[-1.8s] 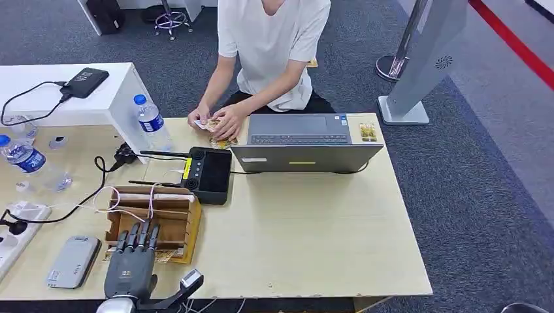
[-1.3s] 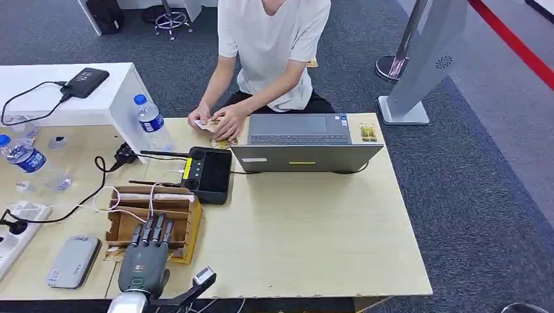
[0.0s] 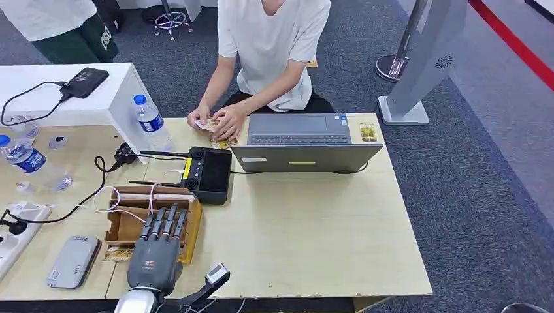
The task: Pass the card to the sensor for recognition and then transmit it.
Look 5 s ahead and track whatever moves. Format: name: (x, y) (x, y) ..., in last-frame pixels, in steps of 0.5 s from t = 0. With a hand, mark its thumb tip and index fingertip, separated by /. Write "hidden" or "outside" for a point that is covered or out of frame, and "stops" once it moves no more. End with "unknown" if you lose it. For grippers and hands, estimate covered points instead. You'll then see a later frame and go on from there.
robot hand: (180, 263)/(184, 210) (180, 263)/(183, 211) (178, 265)/(182, 214) (176, 267)/(180, 216) (171, 268)/(175, 218) (166, 270)/(168, 219) (164, 272)/(165, 221) (164, 273)/(166, 221) stops

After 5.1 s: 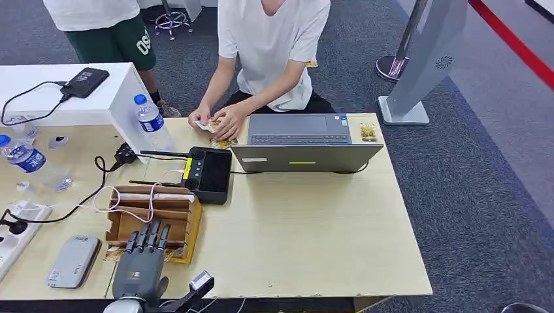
wooden organizer box: (153, 224) (153, 225) (153, 226) (152, 227) (146, 236) (139, 243) stops
gold card: (122, 254) hidden hidden hidden hidden hidden hidden hidden (151, 254) (129, 222) (74, 170)
robot hand: (165, 277)/(168, 225) (165, 273)/(166, 231) (164, 269)/(165, 237) (164, 265)/(164, 243) (162, 263)/(162, 244) (160, 262)/(161, 246) (158, 261)/(159, 245) (153, 259)/(154, 243) (151, 259)/(151, 244) (127, 228)/(123, 212) (71, 176)/(66, 160)
human hand on the left: (204, 123)/(198, 130) (204, 122)/(197, 129) (203, 122)/(196, 128) (203, 122)/(196, 127) (201, 121)/(195, 127) (198, 120)/(193, 126) (200, 122)/(194, 128) (198, 136)/(184, 148) (182, 183)/(160, 198) (168, 185)/(148, 203) (113, 153)/(114, 173)
human hand on the right: (212, 118)/(212, 132) (214, 114)/(213, 131) (216, 111)/(213, 129) (217, 107)/(214, 128) (213, 112)/(213, 128) (209, 117)/(212, 128) (212, 119)/(214, 126) (217, 119)/(218, 125) stops

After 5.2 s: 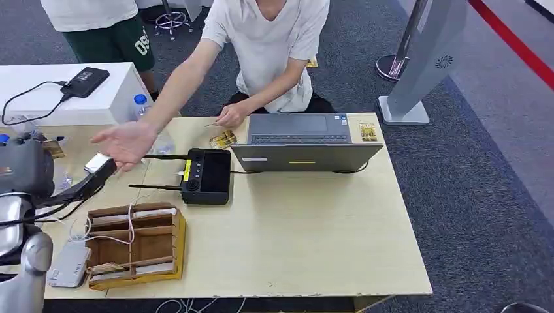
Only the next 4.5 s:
gold card: (52, 149) hidden hidden (52, 125) (95, 121) (101, 100) (180, 75) hidden hidden hidden
small stack of cards: (216, 124) (216, 123) (216, 123) (216, 123) (216, 122) (217, 120) (224, 97) hidden hidden hidden
robot hand: (48, 156)/(42, 138) outside outside (51, 131)/(44, 111) (95, 125)/(89, 106) (119, 126)/(113, 97) (127, 138)/(120, 93) (120, 160)/(111, 106) (106, 185)/(94, 128) (91, 211)/(76, 150)
human hand on the left: (91, 140)/(100, 162) (41, 99)/(34, 128) (27, 94)/(23, 120) (29, 96)/(42, 112) (84, 108)/(93, 119) (97, 93)/(98, 99) (177, 70)/(172, 75) (250, 76)/(248, 82) (276, 97)/(280, 104) (303, 118)/(312, 127)
human hand on the right: (218, 119)/(218, 125) (217, 119)/(218, 125) (217, 119)/(218, 125) (216, 119)/(217, 125) (216, 119)/(217, 125) (217, 118)/(219, 123) (230, 98)/(228, 104) (255, 90)/(254, 96) (285, 98)/(286, 104) (315, 106)/(319, 112)

